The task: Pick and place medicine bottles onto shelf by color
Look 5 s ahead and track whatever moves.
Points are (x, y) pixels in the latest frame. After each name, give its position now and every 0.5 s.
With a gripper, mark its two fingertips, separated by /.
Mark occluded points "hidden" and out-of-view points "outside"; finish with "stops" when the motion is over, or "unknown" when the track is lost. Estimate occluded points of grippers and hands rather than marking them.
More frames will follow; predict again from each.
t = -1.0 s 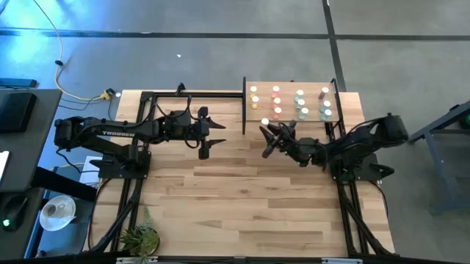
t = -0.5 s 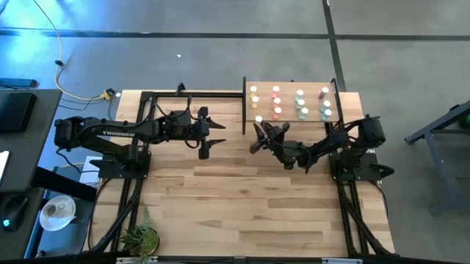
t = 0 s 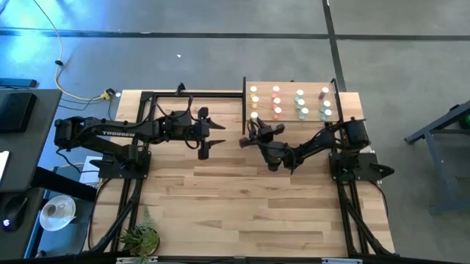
robot's left gripper: (226, 129)/(226, 140) (225, 130)/(225, 141) (225, 130)/(225, 141) (225, 130)/(225, 141) (225, 130)/(225, 141) (225, 130)/(225, 141) (225, 130)/(225, 141) (225, 130)/(225, 141) (225, 130)/(225, 140) (216, 127)/(216, 138) (204, 132)/(204, 143)
robot's right gripper: (251, 119)/(254, 118) (253, 116)/(257, 115) (254, 113)/(257, 112) (252, 113)/(259, 112) (252, 112)/(259, 111) (252, 112)/(261, 109) (253, 110)/(261, 108) (251, 108)/(260, 106) (251, 106)/(260, 103) (255, 109)/(265, 105) (281, 107)/(290, 102)

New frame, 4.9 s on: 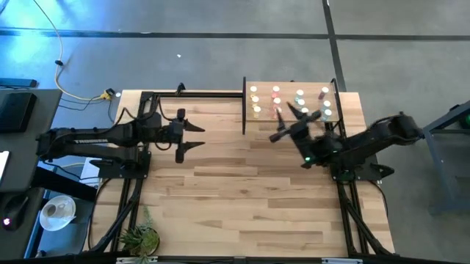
robot's left gripper: (206, 131)/(206, 142) (196, 137)/(196, 147) (191, 139)/(191, 149) (189, 140)/(189, 150) (186, 137)/(186, 148) stops
robot's right gripper: (274, 108)/(283, 102) (293, 123)/(298, 116) (290, 147)/(293, 137) (290, 153)/(292, 144) (291, 157)/(292, 149) (291, 161)/(292, 152) (292, 154)/(294, 146) stops

